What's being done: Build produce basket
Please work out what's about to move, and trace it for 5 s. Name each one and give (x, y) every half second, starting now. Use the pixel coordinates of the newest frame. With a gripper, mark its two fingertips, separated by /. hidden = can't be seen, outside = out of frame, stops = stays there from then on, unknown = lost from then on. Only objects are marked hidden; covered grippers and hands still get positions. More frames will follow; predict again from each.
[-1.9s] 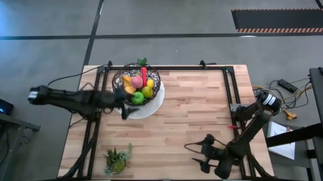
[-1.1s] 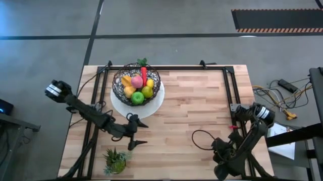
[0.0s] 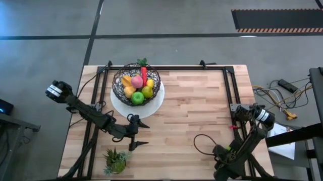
green pear: (231, 149) (214, 151) (177, 155) (168, 156) (166, 156) (163, 156) (157, 135) (147, 89) (146, 78) (149, 78) (152, 80)
robot's left gripper: (150, 128)/(149, 142) (151, 128)/(150, 142) (162, 142)/(160, 156) (166, 153)/(162, 164) (168, 149)/(165, 158) (167, 151)/(165, 158) (155, 137)/(155, 144) (142, 83)/(147, 90) (142, 73)/(148, 80) (147, 77)/(152, 85) (142, 77)/(148, 88)
robot's right gripper: (226, 161)/(233, 151) (213, 157)/(217, 149) (173, 163)/(173, 152) (168, 161)/(167, 150) (167, 160)/(167, 149) (167, 161)/(167, 148) (177, 150)/(180, 135) (177, 152)/(182, 139) stops

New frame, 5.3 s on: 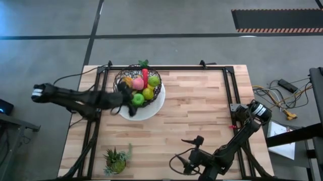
robot's left gripper: (139, 88)/(144, 100) (133, 109)/(137, 122) (135, 110)/(140, 122) (134, 108)/(140, 119) (137, 98)/(143, 109) (130, 88)/(134, 99) (124, 90)/(127, 100) (128, 96)/(130, 107) (129, 102)/(129, 105) (129, 107)/(129, 107) (129, 107)/(129, 107)
robot's right gripper: (176, 154)/(181, 140) (194, 132)/(199, 123) (178, 133)/(178, 130) (196, 109)/(196, 109) (204, 111)/(204, 111) (207, 114)/(207, 114) (206, 115)/(206, 115) (206, 115)/(206, 115) (205, 114)/(205, 114) (204, 107)/(204, 107) (204, 107)/(204, 107)

